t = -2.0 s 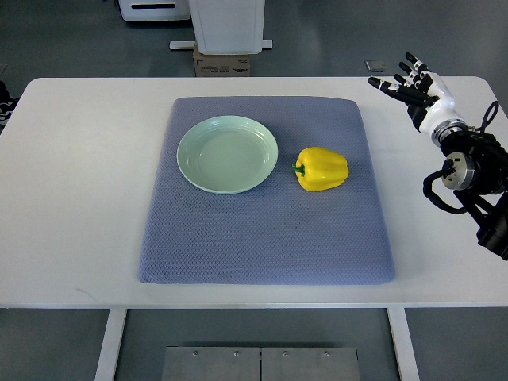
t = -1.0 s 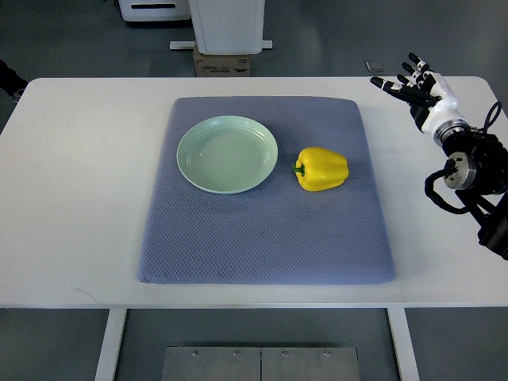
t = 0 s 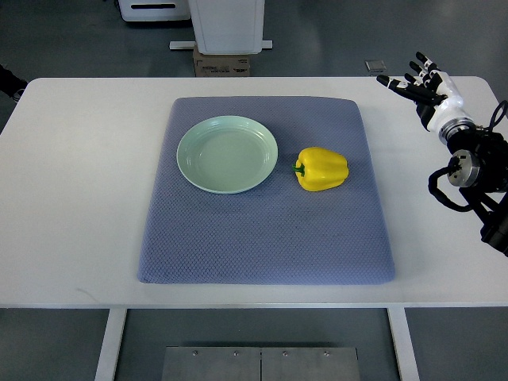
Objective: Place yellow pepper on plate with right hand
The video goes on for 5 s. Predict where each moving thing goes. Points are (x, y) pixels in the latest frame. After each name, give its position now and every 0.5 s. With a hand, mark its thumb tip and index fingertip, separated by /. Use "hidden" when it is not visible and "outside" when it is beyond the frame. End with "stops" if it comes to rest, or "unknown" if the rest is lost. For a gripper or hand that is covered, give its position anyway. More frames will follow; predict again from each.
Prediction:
five-fingered robot hand: (378, 78)/(418, 53) (377, 80)/(416, 54) (363, 85)/(397, 49) (343, 101)/(365, 47) (327, 134)/(324, 67) (321, 162)/(297, 91) (325, 180)/(293, 114) (323, 189)/(291, 129) (324, 191)/(294, 138) (326, 190)/(297, 142) (327, 188)/(304, 144)

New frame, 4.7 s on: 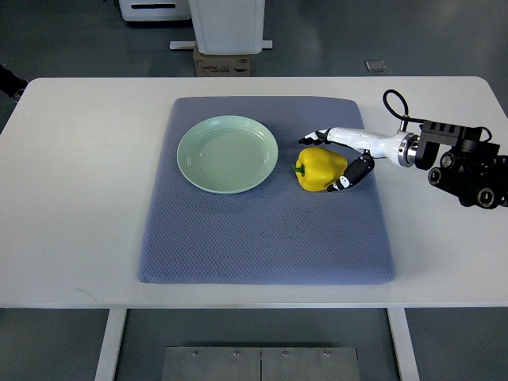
yellow bell pepper: (321, 169) (319, 169) (318, 157) (302, 133) (257, 128) (238, 135) (242, 142) (245, 149) (248, 156) stops
five-fingered robot hand: (328, 190)/(299, 142) (326, 188)/(306, 145) (325, 176)/(311, 135) (308, 152)/(296, 110) (265, 147)/(251, 104) (246, 154)/(233, 111) (247, 160)/(238, 118) (250, 166)/(240, 125) (253, 169)/(233, 121) (248, 165)/(231, 101) (257, 136)/(257, 72)

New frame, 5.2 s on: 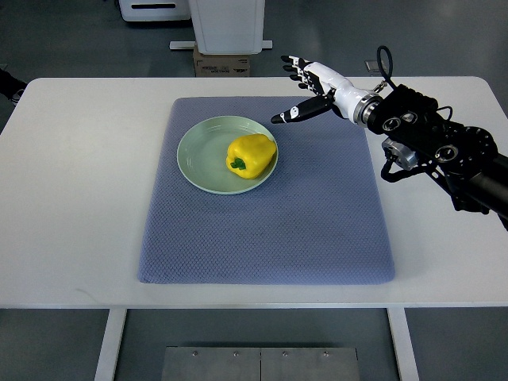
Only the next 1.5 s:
five-fingered robot hand: (272, 120)/(282, 57) (316, 92)/(349, 45) (343, 87)/(386, 56) (345, 91)/(387, 63)

